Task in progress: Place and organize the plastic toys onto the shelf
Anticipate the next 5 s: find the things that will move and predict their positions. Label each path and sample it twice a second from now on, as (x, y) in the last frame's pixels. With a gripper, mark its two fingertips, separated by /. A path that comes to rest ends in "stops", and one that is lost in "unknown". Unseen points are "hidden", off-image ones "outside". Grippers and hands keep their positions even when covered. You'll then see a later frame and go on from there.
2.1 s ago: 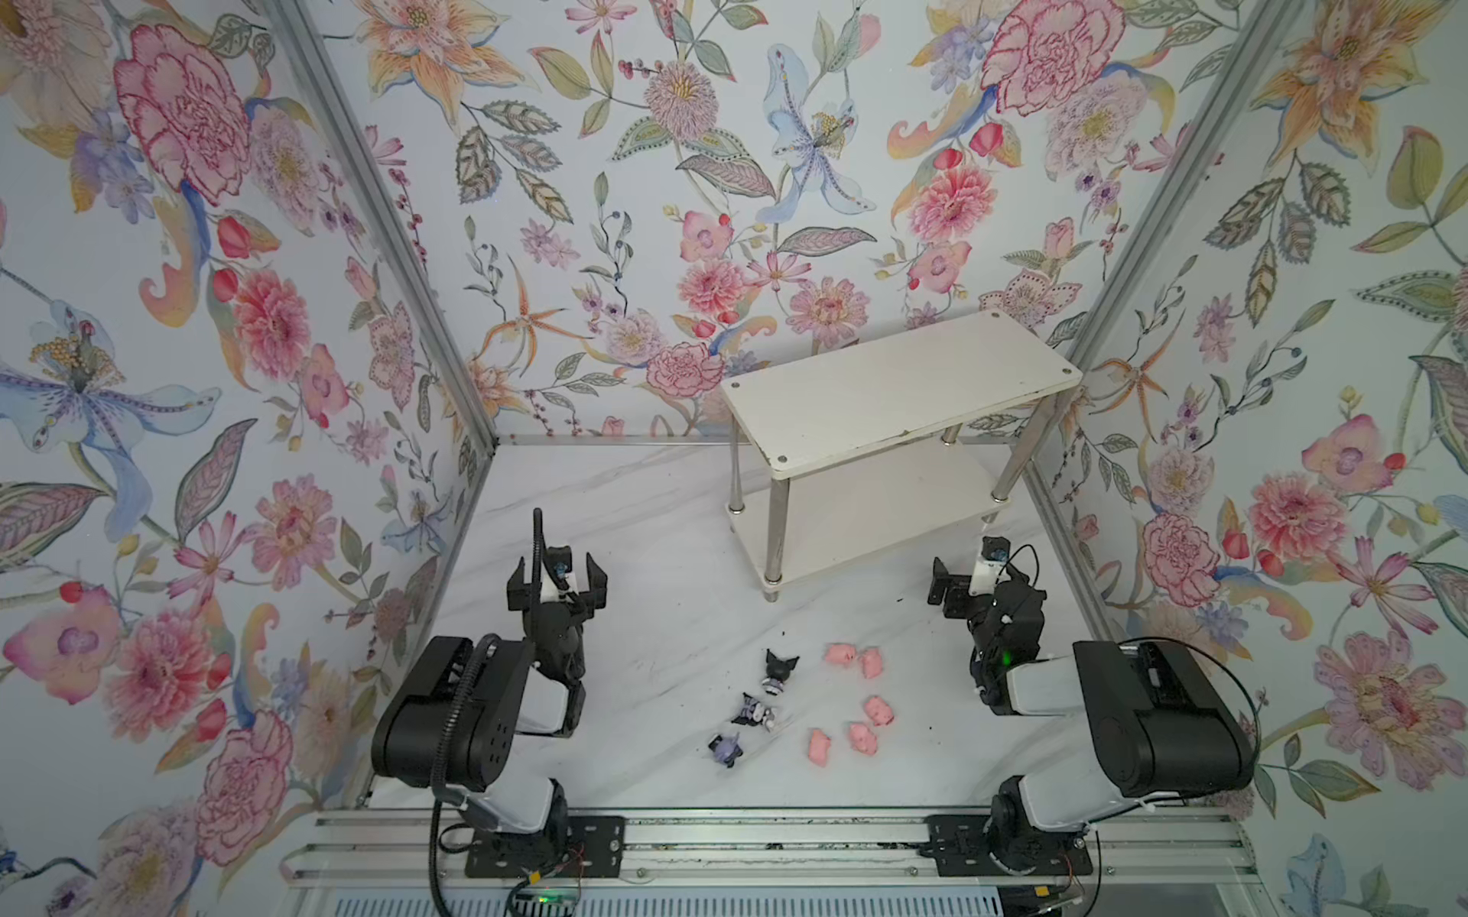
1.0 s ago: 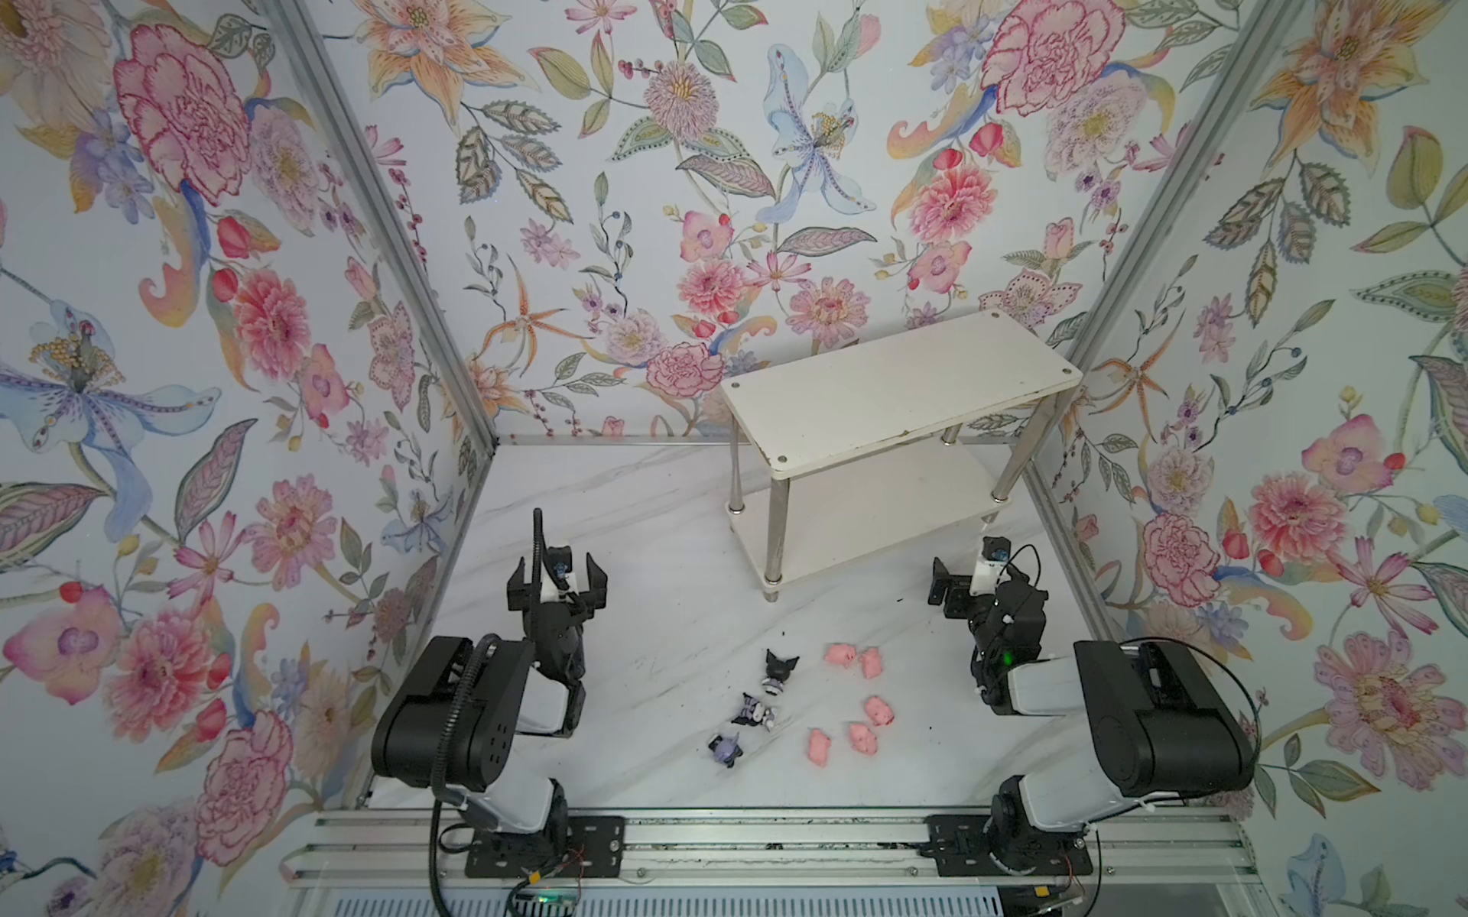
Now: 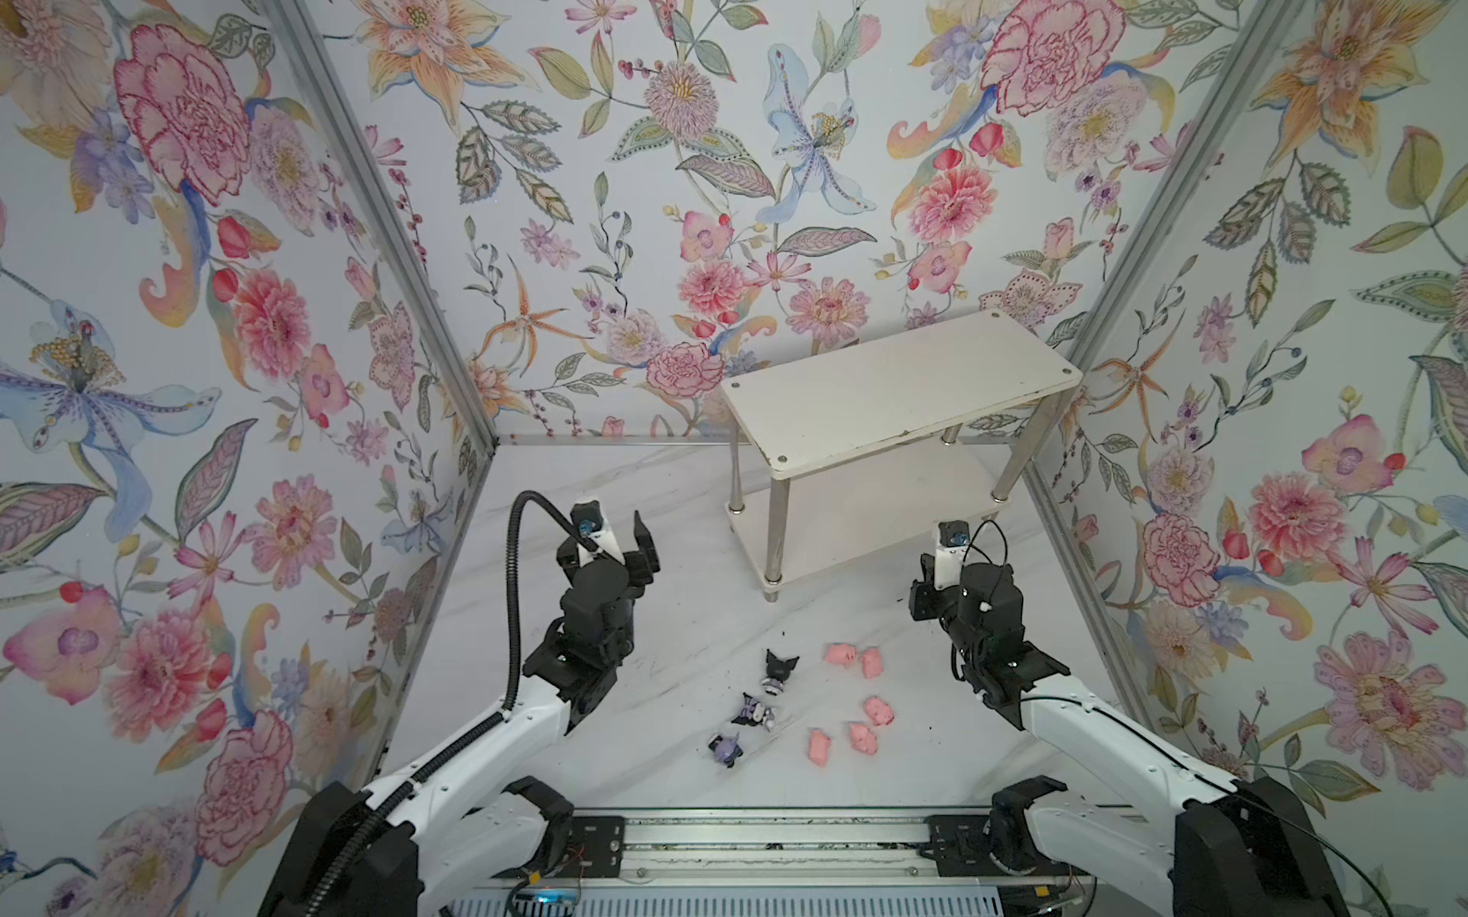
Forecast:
white two-tier shelf: (885, 445) (887, 444) (889, 441) (876, 440) (836, 444) (795, 449) (771, 452) stops
black-eared toy figure: (778, 669) (778, 669) (778, 669) (778, 669) (778, 669) (778, 669) (776, 669) (773, 669) (737, 662) stops
left gripper: (569, 532)/(638, 509) (656, 531)/(728, 527) (725, 520)/(787, 520) (736, 506)/(786, 507) (677, 498)/(726, 496) (618, 491)/(667, 486) (578, 505)/(629, 497) (567, 554)/(624, 543) (597, 565)/(647, 559) (660, 593)/(698, 596) (734, 645)/(758, 656)
right gripper: (922, 555)/(975, 552) (906, 544)/(958, 538) (920, 540)/(971, 535) (905, 549)/(954, 541) (861, 569)/(903, 558) (818, 589)/(852, 575) (783, 623)/(808, 604) (763, 677)/(775, 652) (711, 673)/(730, 646) (755, 627)/(773, 613) (773, 631)/(791, 615)

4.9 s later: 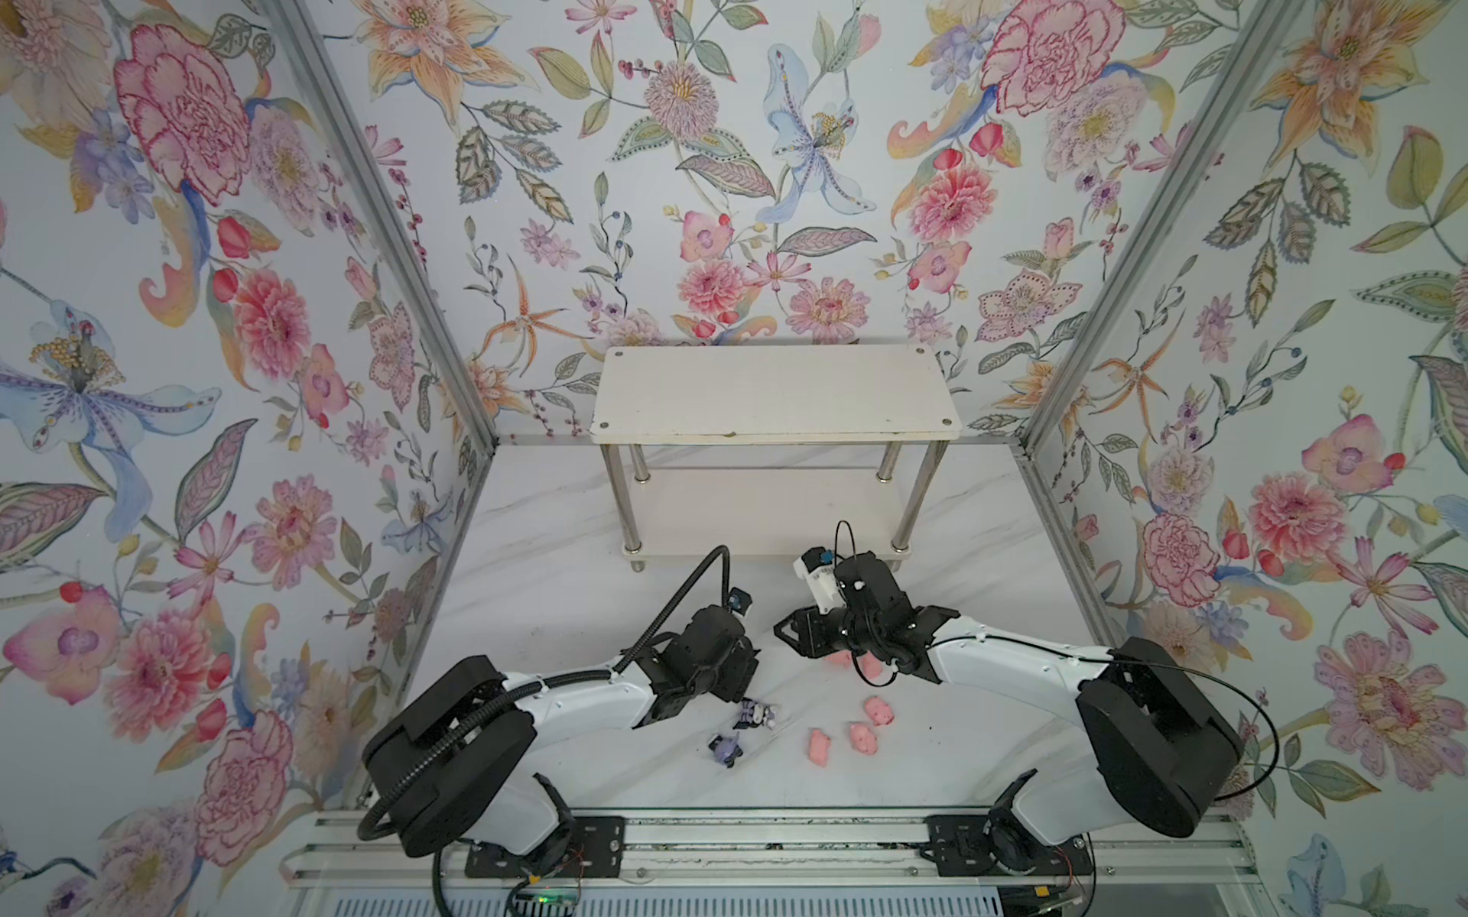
black-eared toy figure: (741, 658) (750, 653) (778, 606) (801, 569) (801, 570) (801, 571) (817, 562) (837, 550) (858, 539) (851, 530) (849, 527)
left gripper: (732, 646)/(757, 658) (741, 640)/(764, 649) (779, 594)/(793, 608) (809, 558)/(816, 576) (804, 561)/(811, 579) (803, 562)/(810, 582) (782, 558)/(793, 574) (756, 554)/(773, 563) (729, 550)/(752, 552) stops
right gripper: (773, 630)/(791, 614) (773, 635)/(791, 617) (801, 590)/(819, 570) (819, 556)/(836, 534) (795, 560)/(806, 544) (787, 560)/(794, 548) (804, 550)/(816, 541) (825, 539)/(844, 533) (846, 527)/(872, 525) (837, 518)/(865, 516) (833, 518)/(867, 516)

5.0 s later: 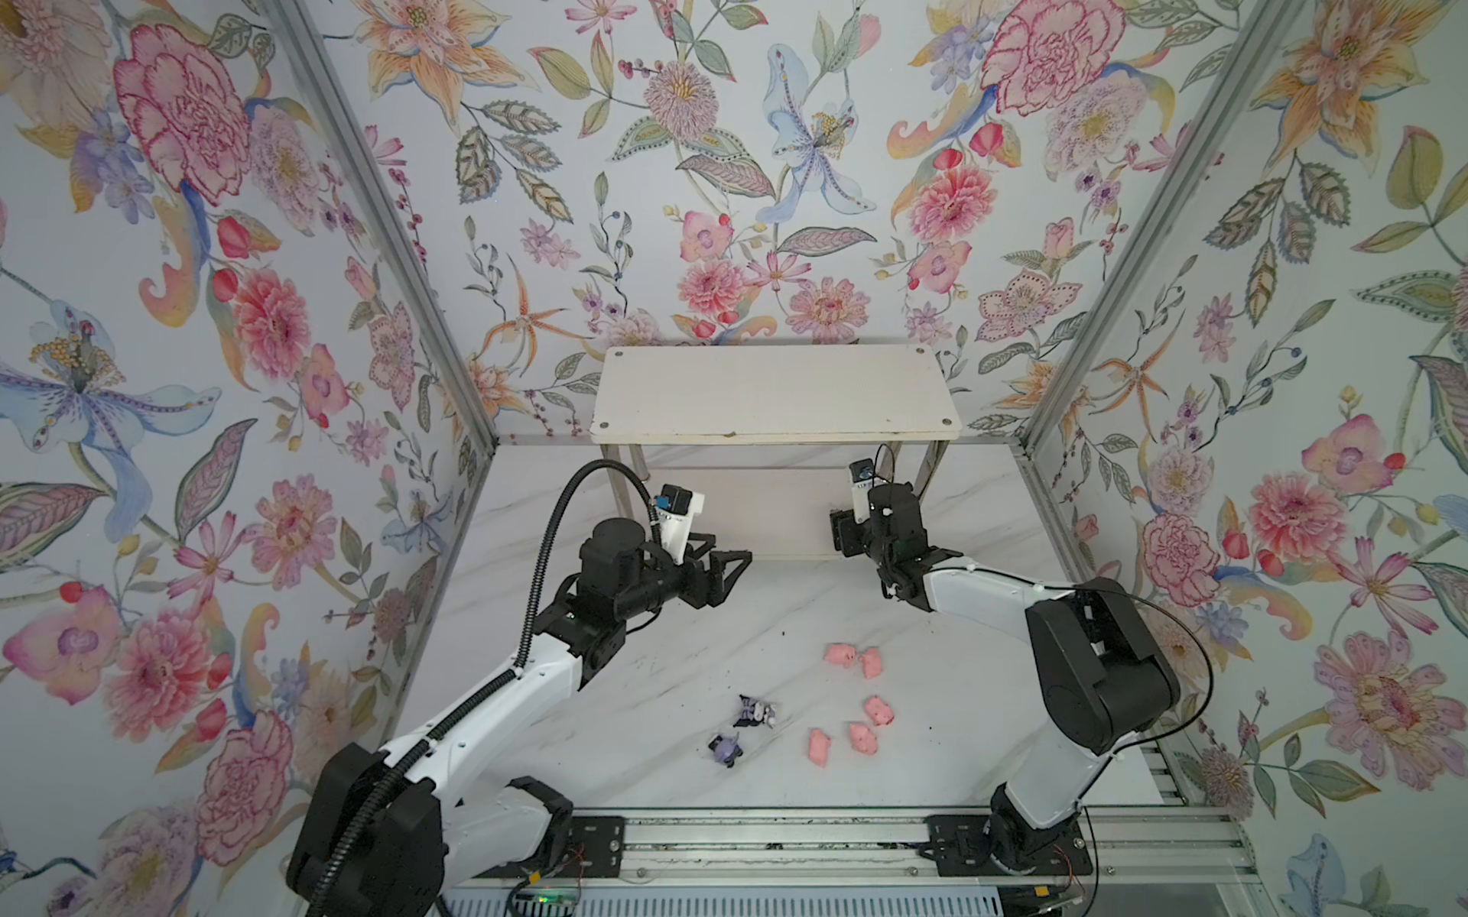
black and purple toy figure: (752, 711) (752, 711) (752, 711) (750, 714) (752, 688) (769, 613) (770, 594) (768, 596) (768, 569) (748, 550) (757, 546)
left gripper: (729, 550)/(752, 555) (714, 564)/(737, 568) (709, 621)/(734, 628) (680, 612)/(701, 619) (691, 610)/(712, 617) (739, 602)/(751, 609) (757, 595)/(764, 605) (768, 591)/(771, 603) (771, 557)/(780, 571) (743, 543)/(762, 552) (752, 539)/(775, 552)
right gripper: (833, 518)/(867, 516) (836, 531)/(869, 525) (778, 672)/(810, 653) (751, 721)/(766, 695) (747, 698)/(762, 676) (761, 628)/(778, 605) (761, 611)/(780, 588) (759, 614)/(780, 589) (773, 610)/(812, 575) (883, 578)/(924, 562) (865, 589)/(906, 571)

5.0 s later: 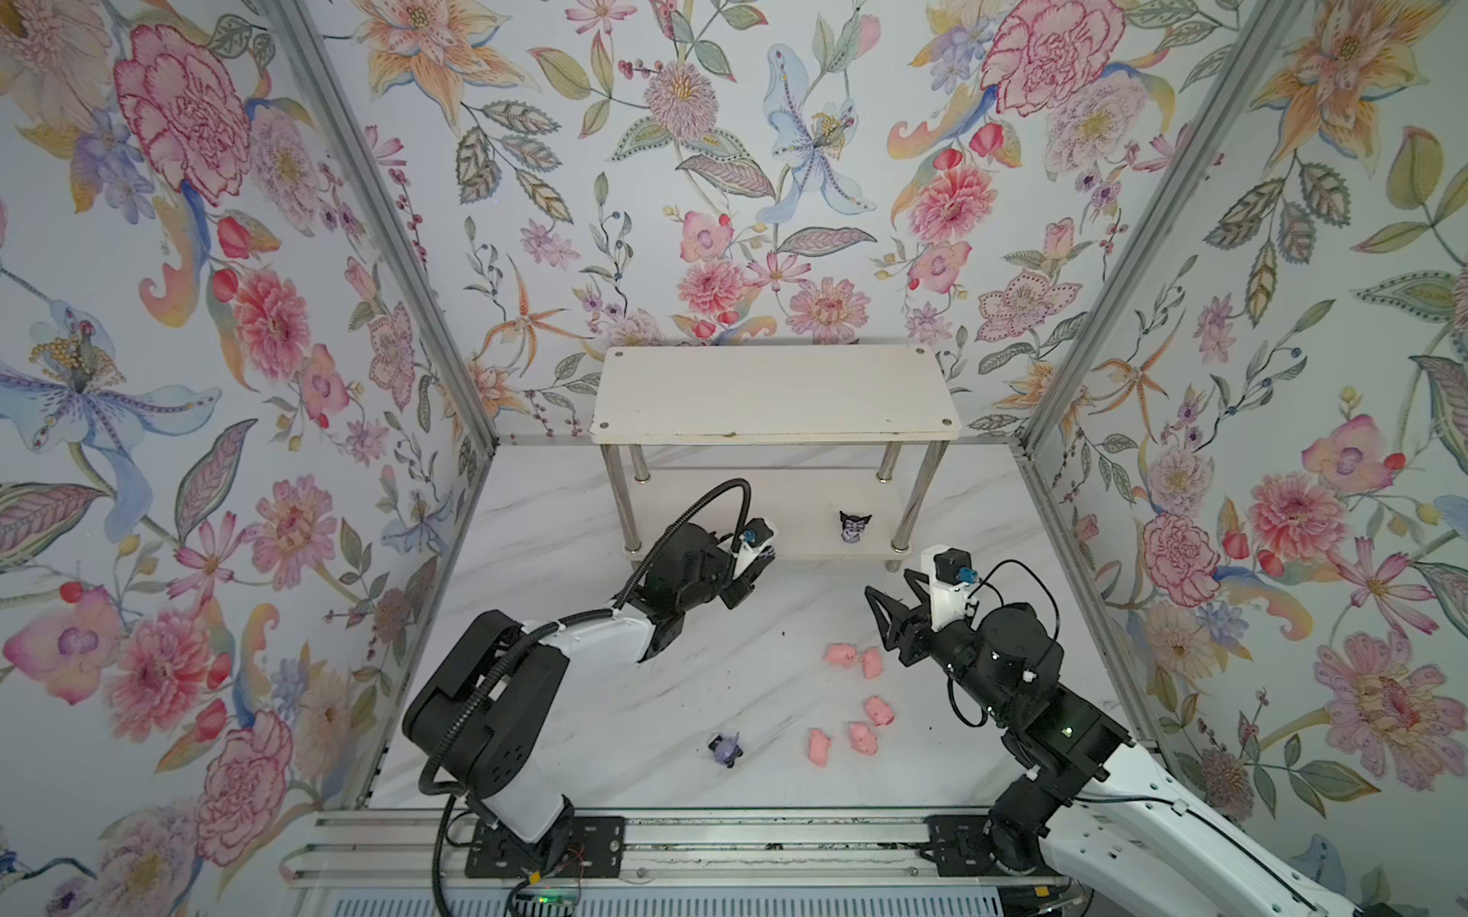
left gripper: (752, 539)/(775, 552) (759, 525)/(782, 536) (757, 523)/(782, 536) (757, 520)/(789, 548) (745, 557)/(791, 591) (654, 614)/(713, 637) (627, 632)/(690, 649) (621, 636)/(685, 652) (620, 637)/(684, 653) (625, 634)/(685, 648) (624, 627)/(684, 637)
right gripper: (865, 589)/(906, 571) (872, 589)/(913, 573) (872, 594)/(913, 575) (865, 596)/(906, 578) (821, 608)/(846, 591) (762, 580)/(789, 566) (748, 567)/(776, 555) (746, 556)/(774, 545) (748, 545)/(775, 536) (762, 578)/(792, 569) (784, 600)/(813, 589)

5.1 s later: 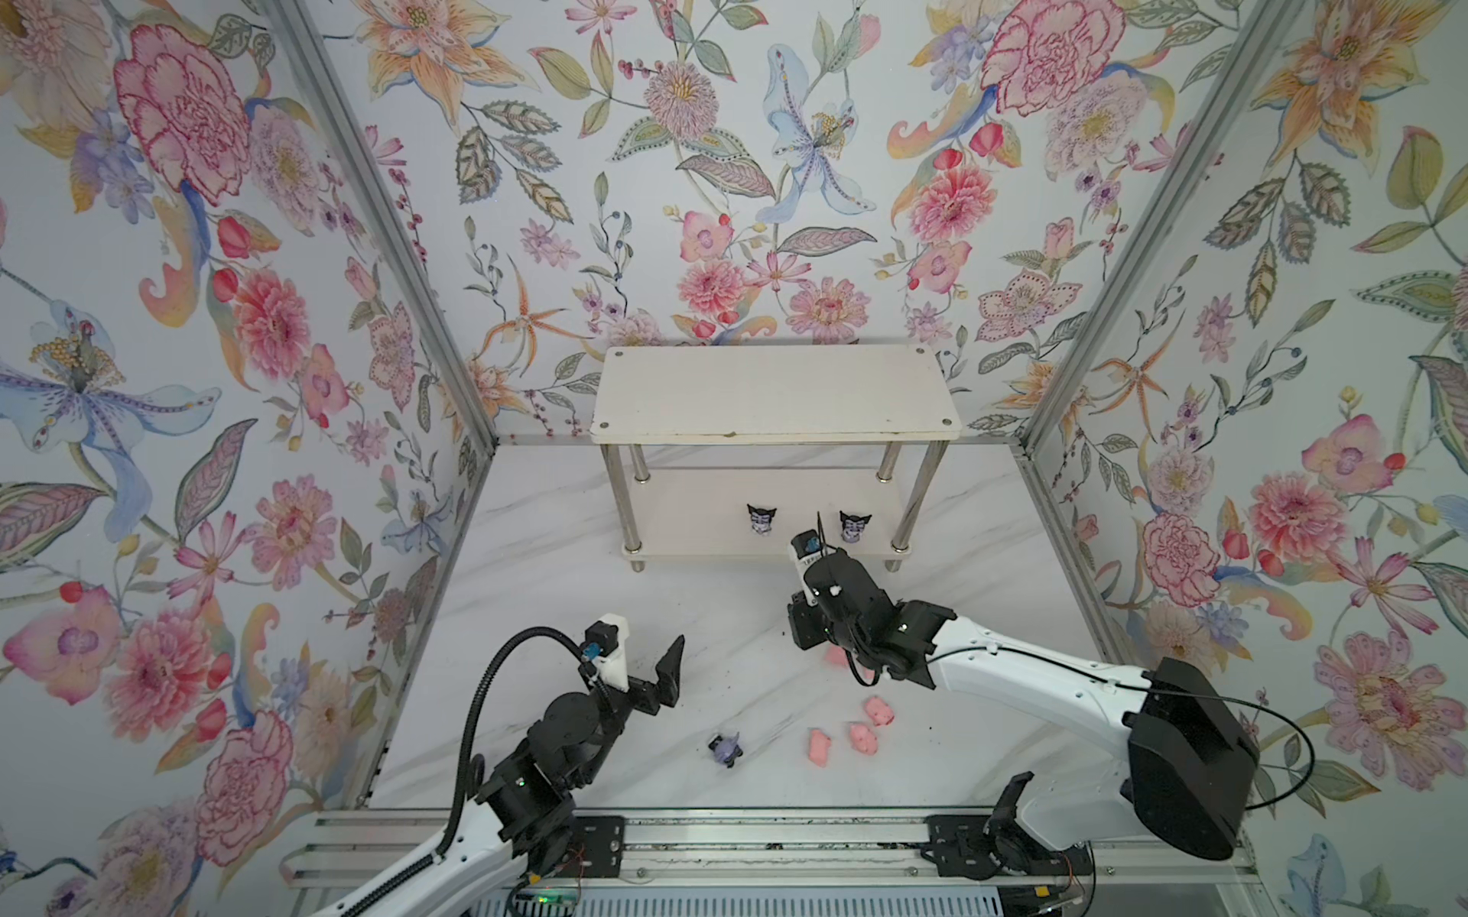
right gripper: (789, 603)/(817, 591) (766, 539)/(791, 530) (751, 533)/(780, 523) (740, 519)/(771, 514) (746, 512)/(773, 514) (753, 517)/(776, 519) (753, 521)/(777, 522) (749, 519)/(778, 515) (760, 544)/(789, 535) (756, 677)/(785, 657) (744, 802)/(766, 773)

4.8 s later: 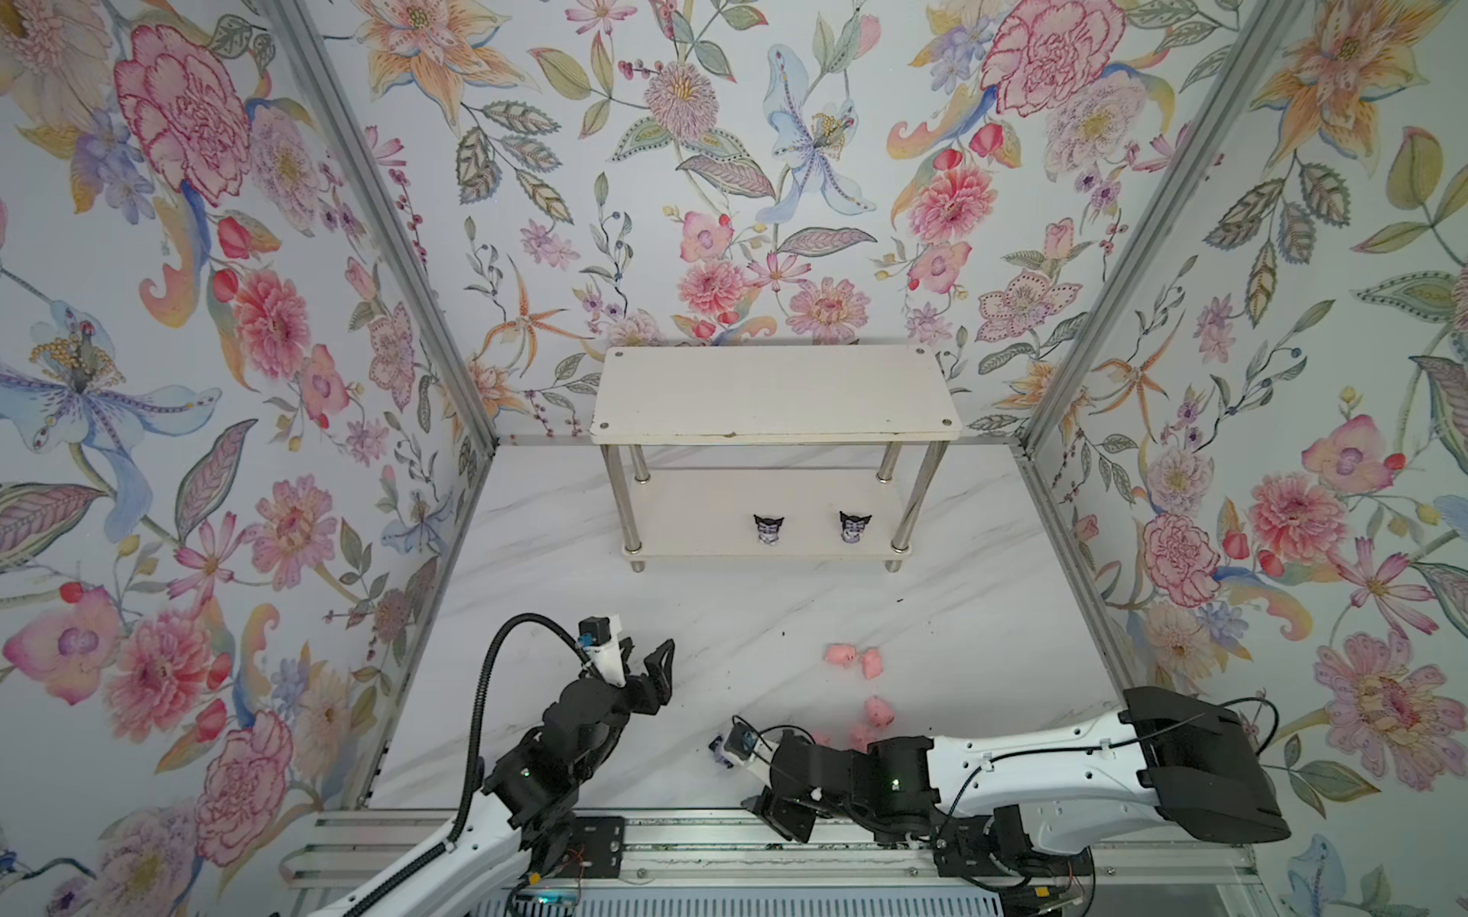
purple toy figure: (725, 750) (723, 750) (714, 752) (697, 687) hidden hidden hidden hidden hidden hidden hidden
left gripper: (624, 637)/(672, 640) (624, 642)/(671, 639) (612, 640)/(664, 635) (606, 634)/(661, 631) (580, 622)/(635, 618) stops
right gripper: (743, 802)/(768, 775) (738, 796)/(757, 765) (700, 763)/(723, 741) (680, 694)/(701, 673) (673, 592)/(695, 579) (665, 545)/(690, 536) (659, 530)/(684, 520) stops

